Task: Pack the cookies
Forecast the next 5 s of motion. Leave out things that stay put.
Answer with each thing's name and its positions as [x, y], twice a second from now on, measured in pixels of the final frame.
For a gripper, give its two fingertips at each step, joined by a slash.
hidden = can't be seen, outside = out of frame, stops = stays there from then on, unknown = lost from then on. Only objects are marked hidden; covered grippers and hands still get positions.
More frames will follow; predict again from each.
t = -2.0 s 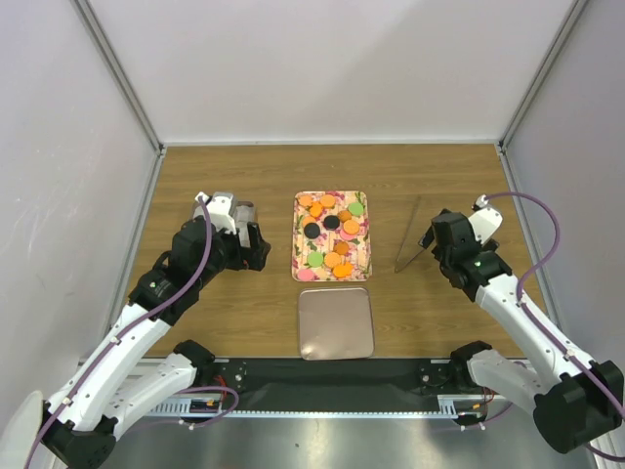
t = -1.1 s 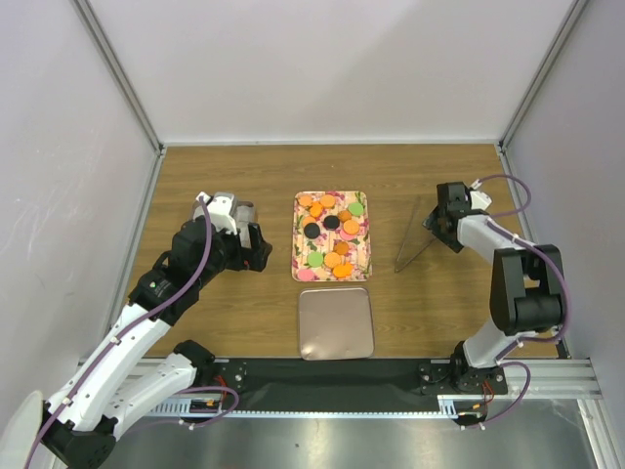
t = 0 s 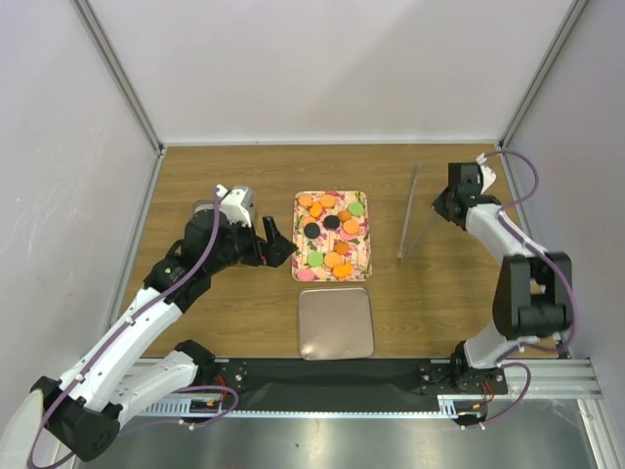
metal tongs: [418, 209] [344, 186] [325, 176] [327, 178] [327, 181] [330, 182] [333, 182] [337, 181] [333, 184] [337, 184] [339, 186]
robot's left gripper: [267, 242]/[295, 246] [305, 227]/[323, 228] [316, 209]/[330, 211] [327, 204]/[332, 205] [328, 209]/[332, 210] [327, 208]/[331, 209] [327, 208]/[331, 209] [330, 212]/[333, 213] stops
robot's right gripper: [439, 208]/[439, 208] [350, 174]/[350, 174] [324, 164]/[324, 164] [323, 162]/[323, 162] [321, 164]/[321, 164] [323, 169]/[323, 169] [330, 165]/[330, 165] [331, 164]/[331, 164] [330, 165]/[330, 165] [337, 169]/[337, 171] [340, 169]/[340, 169]

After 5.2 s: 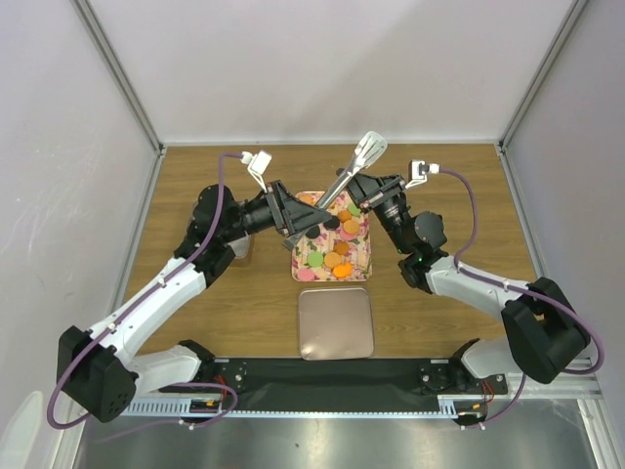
metal tongs: [340, 187] [340, 186] [338, 184] [336, 184] [332, 184] [323, 193] [306, 219] [298, 237] [296, 251] stops
robot's left gripper: [325, 213]/[330, 214] [323, 213]/[329, 215] [324, 217]/[329, 218] [324, 220]/[329, 221] [322, 215]/[327, 216] [312, 216]/[322, 216] [288, 242]/[303, 244] [278, 264]/[294, 268] [279, 274]/[294, 278] stops
robot's right gripper: [340, 169]/[340, 169] [334, 168]/[334, 168] [329, 166]/[329, 166] [326, 166]/[326, 166] [351, 167]/[353, 172] [397, 184]/[414, 200] [391, 211]/[416, 222] stops

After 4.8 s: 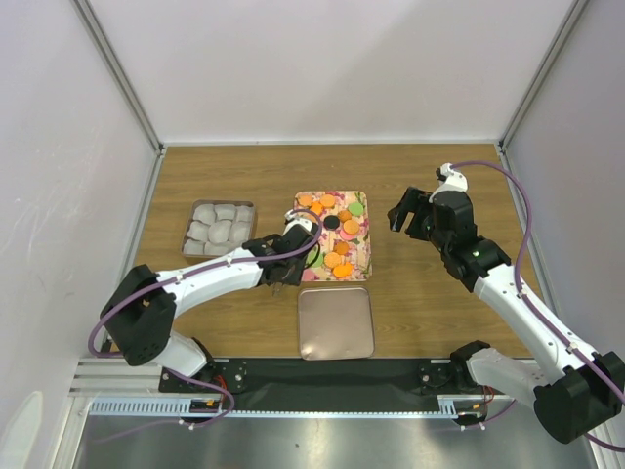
metal tongs: [297, 254] [287, 242] [247, 229] [206, 233] [205, 234] [206, 235] [207, 232] [207, 232] [243, 232] [282, 232] [294, 237]
black round cookie: [311, 231] [304, 215] [268, 192] hidden hidden hidden hidden hidden hidden [210, 214] [210, 214]
robot's left gripper: [283, 273]/[295, 276] [282, 266]/[293, 269] [239, 242]/[251, 241] [202, 249]/[212, 245] [203, 256]/[213, 253] [205, 259]/[215, 255] [204, 252]/[215, 248] [201, 253]/[216, 248] [216, 236]/[231, 233] [270, 248]/[285, 250] [280, 256]/[295, 259]
robot's right gripper: [390, 212]/[417, 218] [391, 212]/[418, 218] [382, 217]/[406, 222] [376, 222]/[400, 226] [376, 223]/[399, 227] [376, 223]/[399, 227] [375, 224]/[399, 227] [375, 224]/[398, 228] [375, 224]/[398, 228] [379, 222]/[403, 227] [380, 222]/[404, 226]

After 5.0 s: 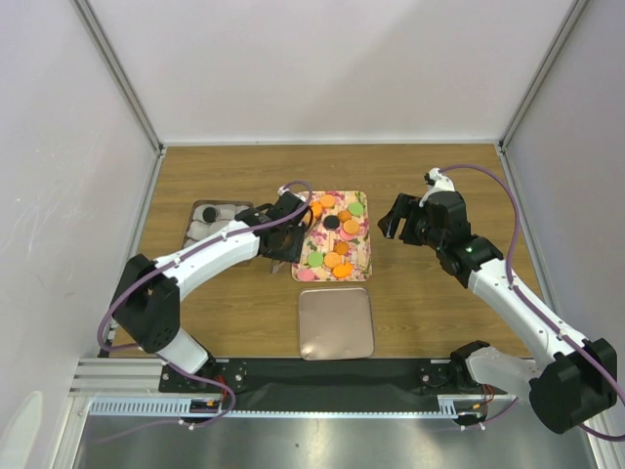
metal tongs: [294, 237] [295, 239] [295, 237] [256, 226] [223, 218] [218, 227] [217, 231] [217, 233] [228, 223] [268, 215] [308, 236]
orange round cookie: [309, 222] [309, 222] [308, 218] [266, 201] [230, 190] [224, 203] [223, 207] [225, 211] [227, 214] hidden [227, 214]
robot's left gripper: [280, 256]/[295, 259] [283, 257]/[297, 260] [284, 256]/[294, 258] [275, 244]/[286, 246] [217, 243]/[228, 242] [215, 249]/[225, 247] [213, 248]/[223, 246] [211, 250]/[225, 247] [209, 247]/[224, 244] [263, 232]/[278, 233] [293, 253]/[308, 257]

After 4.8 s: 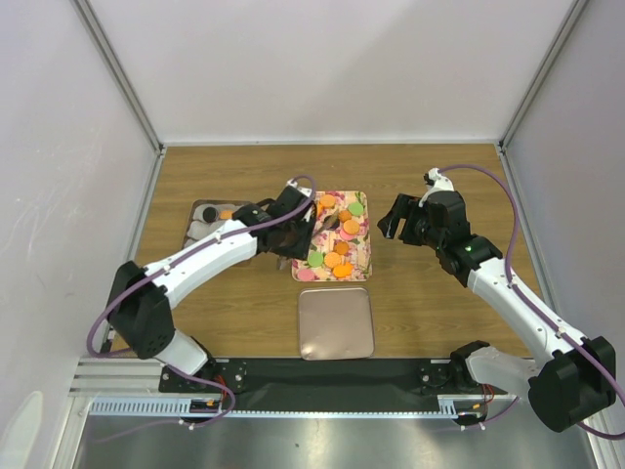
metal tongs: [306, 234] [312, 239] [314, 240] [314, 237] [307, 225] [252, 231] [231, 235] [233, 235] [234, 235] [234, 235] [229, 222]
black round cookie: [331, 222] [331, 222] [331, 222] [328, 219] [322, 203] [261, 205] [237, 207] [239, 208] [241, 209] [242, 214] [245, 216]
robot's left gripper: [290, 251]/[305, 255] [297, 256]/[311, 260] [300, 256]/[314, 260] [301, 254]/[312, 257] [294, 245]/[305, 248] [228, 245]/[240, 244] [226, 254]/[237, 252] [225, 253]/[236, 251] [227, 253]/[239, 251] [226, 253]/[241, 251] [223, 244]/[238, 241]

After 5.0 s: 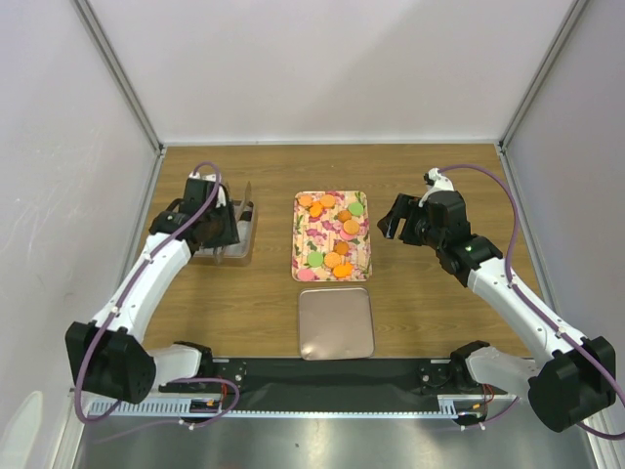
metal tongs: [228, 221] [314, 227] [333, 238] [335, 242] [335, 242] [335, 242] [335, 242] [335, 243] [334, 243] [333, 241] [323, 229]
orange round cookie: [351, 227] [351, 227] [351, 227] [351, 227] [351, 227] [351, 227] [351, 227] [350, 226] [350, 226] [349, 223] [336, 210]
robot's left gripper: [223, 241]/[238, 238] [299, 242]/[314, 246] [319, 253]/[333, 258] [320, 257]/[333, 262] [320, 257]/[333, 262] [320, 256]/[333, 262] [320, 257]/[333, 262] [319, 257]/[333, 262] [319, 258]/[332, 263] [320, 258]/[332, 262] [310, 243]/[321, 247]

